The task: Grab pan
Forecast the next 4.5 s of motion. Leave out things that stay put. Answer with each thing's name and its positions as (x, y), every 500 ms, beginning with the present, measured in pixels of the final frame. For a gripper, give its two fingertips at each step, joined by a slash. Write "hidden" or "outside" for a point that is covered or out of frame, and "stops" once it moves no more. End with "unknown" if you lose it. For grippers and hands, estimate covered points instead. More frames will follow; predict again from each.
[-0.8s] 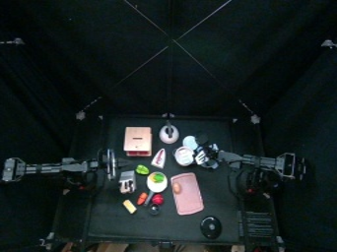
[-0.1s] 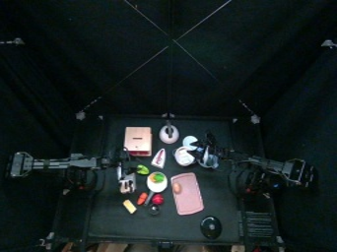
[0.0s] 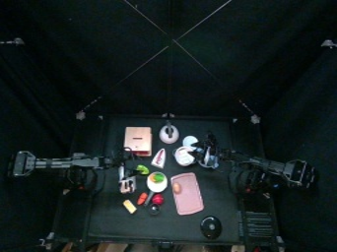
orange toy carrot: (142, 198) (142, 198) (142, 198) (142, 198) (142, 198) (142, 198) (137, 196) (132, 195) stops
robot's left gripper: (141, 160)/(142, 172) (146, 165)/(146, 177) (149, 165)/(152, 176) (150, 169)/(154, 180) (151, 171)/(154, 182) (152, 171)/(155, 182) (152, 172)/(154, 181) (154, 175)/(155, 178) (155, 176)/(156, 179) (155, 173)/(156, 175)

